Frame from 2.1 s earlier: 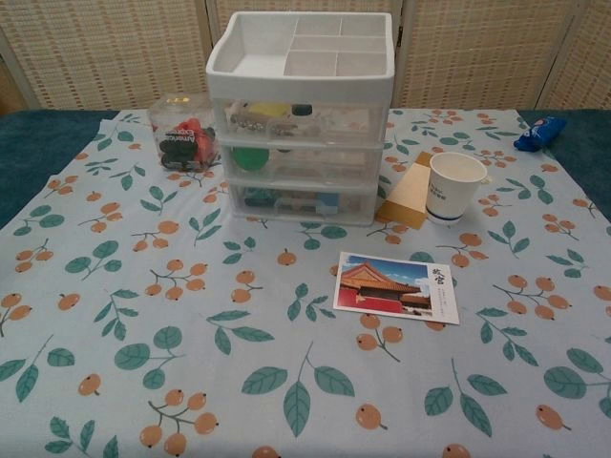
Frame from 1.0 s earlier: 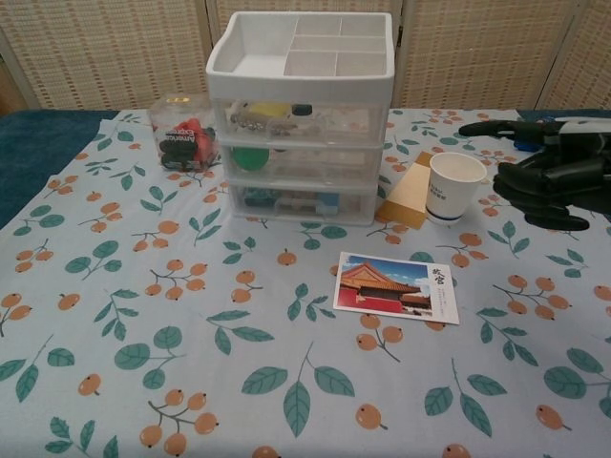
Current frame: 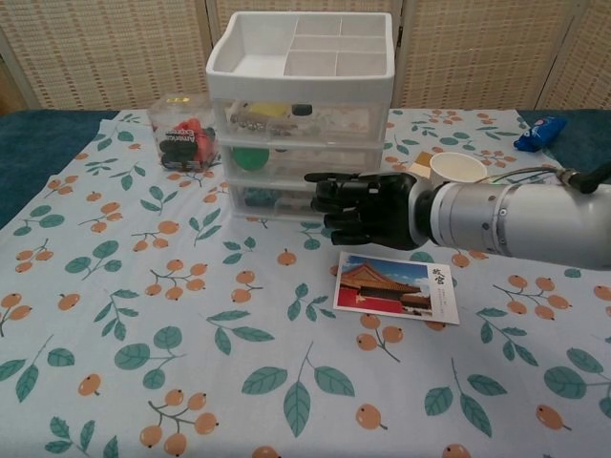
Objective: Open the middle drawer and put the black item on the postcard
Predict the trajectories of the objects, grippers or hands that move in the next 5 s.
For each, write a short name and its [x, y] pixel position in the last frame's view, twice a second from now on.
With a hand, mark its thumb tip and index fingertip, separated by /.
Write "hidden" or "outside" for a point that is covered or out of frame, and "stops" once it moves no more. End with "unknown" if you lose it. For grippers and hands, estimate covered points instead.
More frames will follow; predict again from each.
clear plastic drawer: [302, 153] [302, 153] [299, 152] [298, 151] [295, 154] [294, 160] [294, 162] [294, 162] [294, 162] [294, 162] [294, 185]
black chess piece: [284, 144] [284, 144] [281, 143] [279, 142] [276, 146] [274, 151] [272, 154] [272, 154] [273, 154] [273, 155] [268, 173]
green ball: [250, 154] [250, 154] [248, 152] [246, 152] [242, 156] [241, 163] [240, 166] [240, 166] [240, 166] [240, 167] [233, 190]
five-fingered robot hand: [320, 190]/[305, 177] [299, 180]/[283, 177] [291, 174]/[271, 176] [288, 171]/[268, 173] [286, 175]/[263, 178] [289, 195]/[265, 191] [301, 210]/[275, 191] [335, 198]/[304, 167] [356, 191]/[323, 160] [358, 196]/[326, 171] [371, 208]/[330, 196]

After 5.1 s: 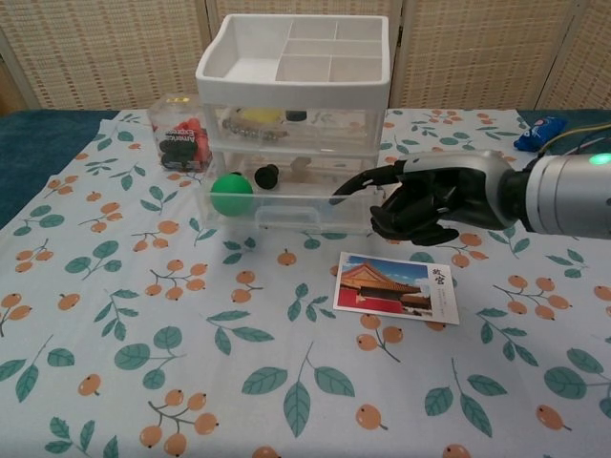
clear plastic drawer: [294, 190] [295, 212] stops
black chess piece: [267, 177] [264, 202] [259, 201] [263, 202] [264, 202] [261, 201] [265, 202] [265, 202] [264, 204] [272, 208] [273, 205]
green ball: [232, 195] [234, 223] stops
small white cylinder: [301, 165] [310, 186] [331, 235] stops
five-fingered robot hand: [373, 211]/[331, 201] [404, 229]/[354, 218] [413, 202]/[359, 191] [374, 158]/[319, 147] [325, 178]/[279, 157] [311, 208]/[259, 170] [301, 211]/[253, 179] [293, 215]/[248, 188] [293, 218]/[258, 197] [288, 218]/[265, 204] [283, 212]/[266, 201]

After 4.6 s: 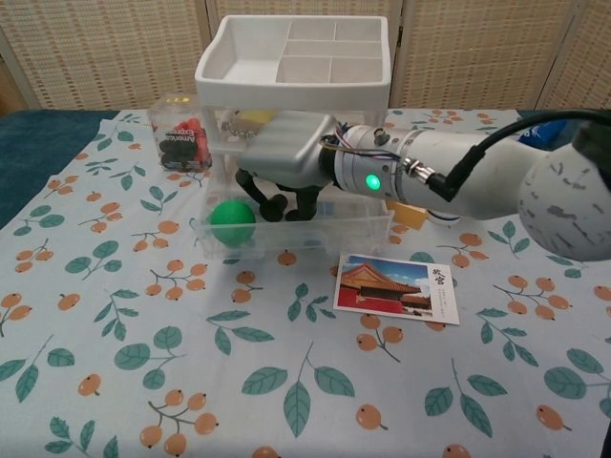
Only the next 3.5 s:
black chess piece: [273, 208] [273, 204] [326, 164] [385, 208] [411, 270] [411, 289] [408, 306] [407, 309]
five-fingered robot hand: [286, 218]/[266, 205] [283, 211]/[266, 200] [336, 174]/[317, 156] [395, 218]/[377, 198] [421, 281]/[403, 261] [421, 299]/[402, 279] [447, 292]/[418, 268] [579, 230]/[559, 205]

